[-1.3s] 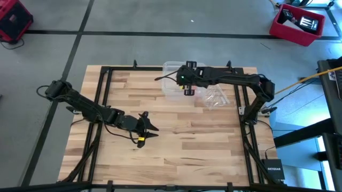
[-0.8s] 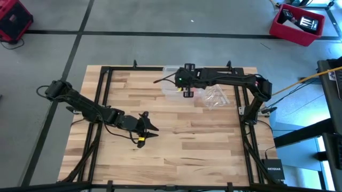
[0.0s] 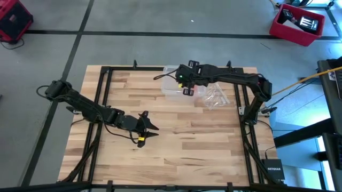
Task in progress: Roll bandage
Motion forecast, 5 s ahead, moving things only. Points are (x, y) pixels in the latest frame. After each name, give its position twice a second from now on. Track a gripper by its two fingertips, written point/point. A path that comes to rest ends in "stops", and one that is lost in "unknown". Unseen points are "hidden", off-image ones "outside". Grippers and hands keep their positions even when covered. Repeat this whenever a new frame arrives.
robot's left gripper: (159, 130)/(158, 135) (160, 127)/(160, 132) (160, 121)/(160, 122) (152, 114)/(152, 114) (142, 110)/(142, 110) (138, 109)/(138, 109) (135, 108)/(135, 108) stops
robot's right gripper: (186, 81)/(187, 76) (190, 82)/(192, 74) (195, 92)/(196, 84) (206, 96)/(206, 92) (211, 98)/(211, 97) (212, 99)/(212, 99) (210, 102)/(210, 101) stops

